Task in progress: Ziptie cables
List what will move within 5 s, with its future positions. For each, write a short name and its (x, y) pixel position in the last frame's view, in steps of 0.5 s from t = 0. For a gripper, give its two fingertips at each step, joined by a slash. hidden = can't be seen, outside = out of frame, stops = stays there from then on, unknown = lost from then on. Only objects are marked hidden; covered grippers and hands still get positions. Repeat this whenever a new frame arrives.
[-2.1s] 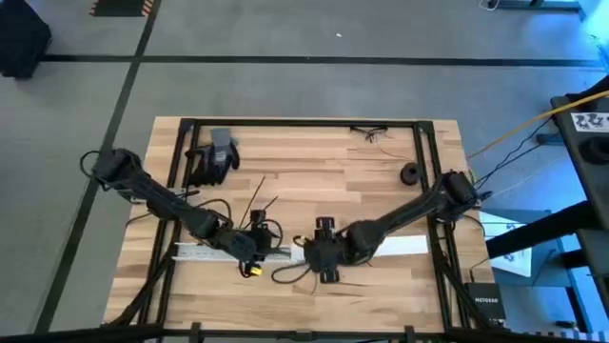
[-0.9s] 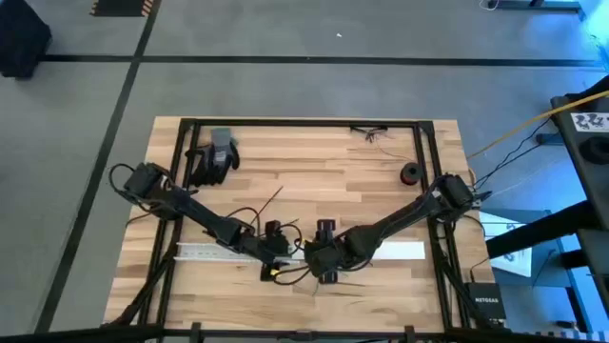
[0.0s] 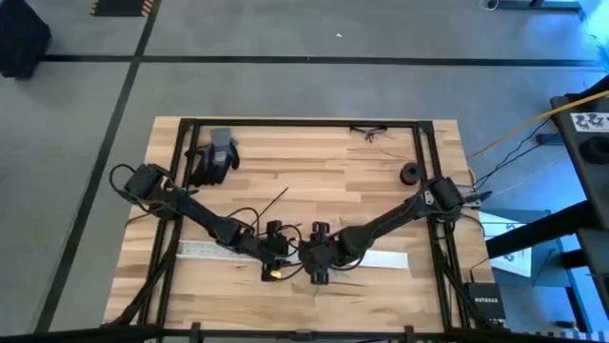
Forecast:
black zip tie: (266, 227) (268, 228) (266, 225) (263, 224) (260, 223) (258, 220) (256, 217) (258, 221) (261, 222) stops
left gripper: (297, 260)/(297, 252) (298, 260)/(298, 252) (293, 257)/(293, 251) (291, 257)/(291, 250) (288, 256)/(288, 249) (282, 255)/(282, 248) (276, 253)/(276, 247) (275, 254)/(275, 247) (277, 255)/(277, 248) stops

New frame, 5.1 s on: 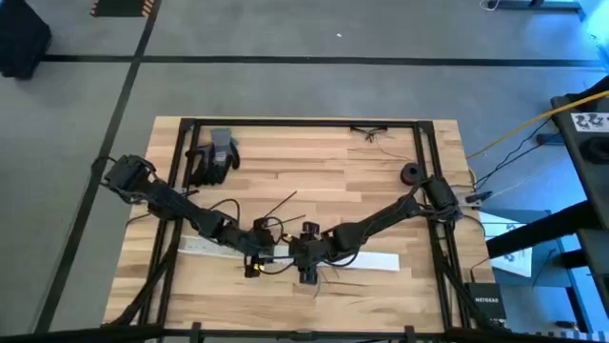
black zip tie: (265, 224) (262, 223) (258, 221) (254, 220) (251, 219) stops
left gripper: (281, 255)/(281, 248) (278, 255)/(278, 245) (274, 255)/(276, 242) (271, 255)/(273, 239) (264, 256)/(266, 242) (260, 256)/(262, 245) (264, 255)/(266, 244) (269, 254)/(270, 244) stops

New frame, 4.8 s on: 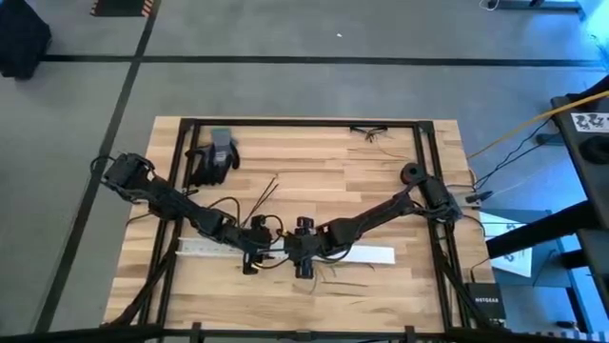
black zip tie: (253, 215) (253, 214) (254, 214) (254, 215) (254, 215) (253, 215) (253, 218) (252, 217) (249, 215) (244, 214) (236, 215)
left gripper: (275, 254)/(276, 245) (269, 252)/(270, 242) (264, 251)/(266, 242) (264, 252)/(266, 243) (266, 254)/(268, 244) (269, 254)/(269, 244) (270, 255)/(271, 246) (267, 256)/(268, 246) (262, 255)/(263, 244) (255, 254)/(256, 243) (246, 253)/(248, 242)

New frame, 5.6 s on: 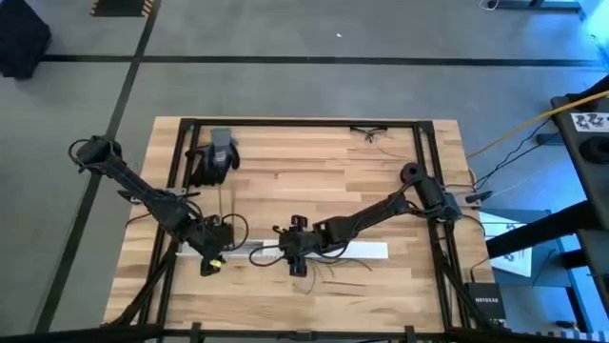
black zip tie: (226, 216) (237, 212) stops
left gripper: (236, 252)/(238, 242) (232, 252)/(233, 244) (248, 252)/(249, 243) (253, 252)/(254, 243) (251, 253)/(252, 244) (251, 253)/(252, 245) (257, 251)/(259, 243) (260, 250)/(261, 242) stops

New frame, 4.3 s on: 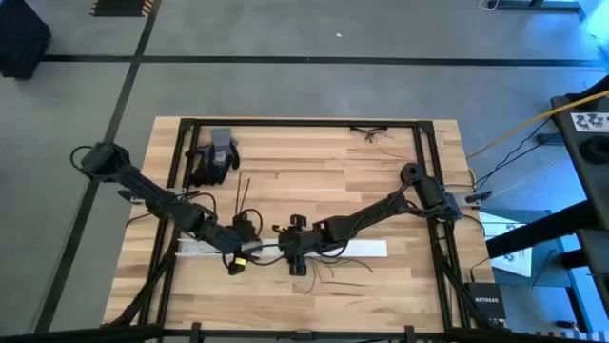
black zip tie: (239, 212) (239, 212) (236, 214) (234, 215) (233, 215) (233, 215) (229, 216) (231, 216) (228, 217) (224, 219) (220, 215)

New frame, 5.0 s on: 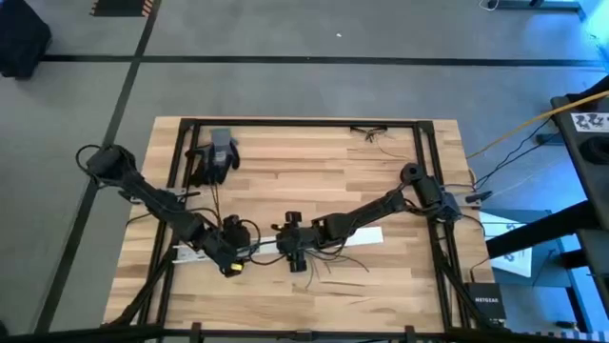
black zip tie: (220, 215) (223, 213) (232, 212) (233, 211) (233, 209) (233, 208) (229, 208) (222, 218) (228, 220) (237, 218) (244, 216)
bundle of thin colored wires: (303, 256) (303, 254) (306, 257) (306, 257) (306, 257) (306, 256) (305, 255) (306, 256) (310, 256) (314, 256) (317, 256)
left gripper: (254, 251)/(254, 243) (257, 246)/(257, 239) (264, 250)/(264, 242) (257, 250)/(257, 242) (251, 250)/(251, 242) (249, 250)/(249, 242) (248, 246)/(248, 238) (247, 248)/(247, 240) (253, 248)/(253, 240) (261, 247)/(261, 240) (267, 247)/(267, 239)

